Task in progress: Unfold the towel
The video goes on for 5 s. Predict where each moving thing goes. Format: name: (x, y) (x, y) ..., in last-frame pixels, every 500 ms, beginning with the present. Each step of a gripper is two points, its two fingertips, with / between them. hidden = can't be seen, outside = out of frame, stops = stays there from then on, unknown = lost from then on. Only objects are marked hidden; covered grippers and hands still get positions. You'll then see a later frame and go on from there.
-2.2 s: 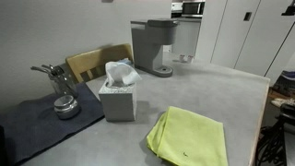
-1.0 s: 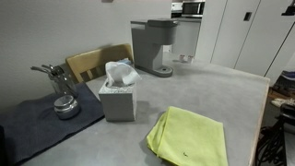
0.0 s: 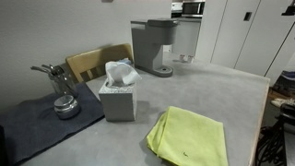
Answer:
gripper: outside outside (277, 58)/outside (250, 87)/(262, 110) (238, 102)/(246, 129) (238, 102)/(246, 128) (231, 108)/(237, 135) (217, 117)/(218, 146) (204, 125)/(197, 152) (199, 131)/(189, 160) (193, 133)/(182, 163)

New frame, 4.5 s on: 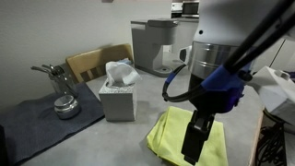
gripper: (199, 131)/(190, 159) (193, 133)/(183, 163) (184, 131)/(172, 160) (176, 134)/(164, 161) (172, 139)/outside (171, 144)/(163, 161) (169, 149)/(167, 151) (170, 144)/(165, 154) (173, 134)/(161, 157) (173, 133)/(160, 157) (170, 139)/(164, 152)

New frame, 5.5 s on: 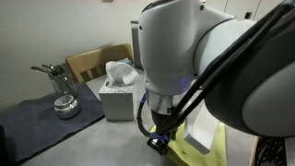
yellow-green towel: (191, 140) (191, 140) (191, 140) (191, 140) (191, 140) (191, 140) (191, 140) (191, 140) (193, 140) (199, 139) (205, 138)
gripper: (170, 139)/(163, 152) (170, 131)/(157, 151) (169, 133)/(159, 150) (173, 131)/(158, 155) (174, 136)/(161, 157) (171, 144)/(166, 152) (169, 147)/(168, 148) (171, 143)/(170, 145) (182, 127)/(181, 128) (200, 119)/(200, 120) (217, 115)/(217, 116)

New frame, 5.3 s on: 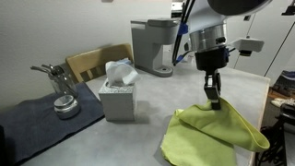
yellow-green towel: (209, 137) (208, 135) (206, 133) (206, 132) (203, 131) (204, 130) (205, 129) (205, 127) (207, 125) (212, 123) (218, 120)
gripper: (216, 108)/(216, 108) (211, 101)/(210, 101) (215, 98)/(214, 98) (215, 96)/(214, 96) (211, 95)/(209, 95) (212, 91)/(210, 91) (215, 90)/(213, 90) (217, 90)/(216, 90) (220, 90)/(219, 90) (229, 86)/(229, 86) (233, 84)/(233, 85)

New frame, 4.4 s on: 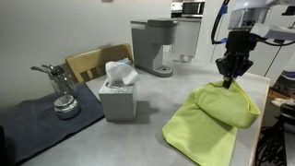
yellow-green towel: (211, 123) (218, 121) (218, 120) (217, 120) (218, 118) (220, 117) (229, 114) (224, 121) stops
gripper: (227, 87)/(226, 87) (234, 84)/(233, 84) (230, 88)/(230, 88) (226, 87)/(227, 87) (231, 83)/(232, 83) (247, 74)/(248, 73) (254, 75)/(257, 74) (238, 88)/(253, 86) (216, 90)/(226, 94) (214, 88)/(216, 95) (214, 75)/(208, 81)

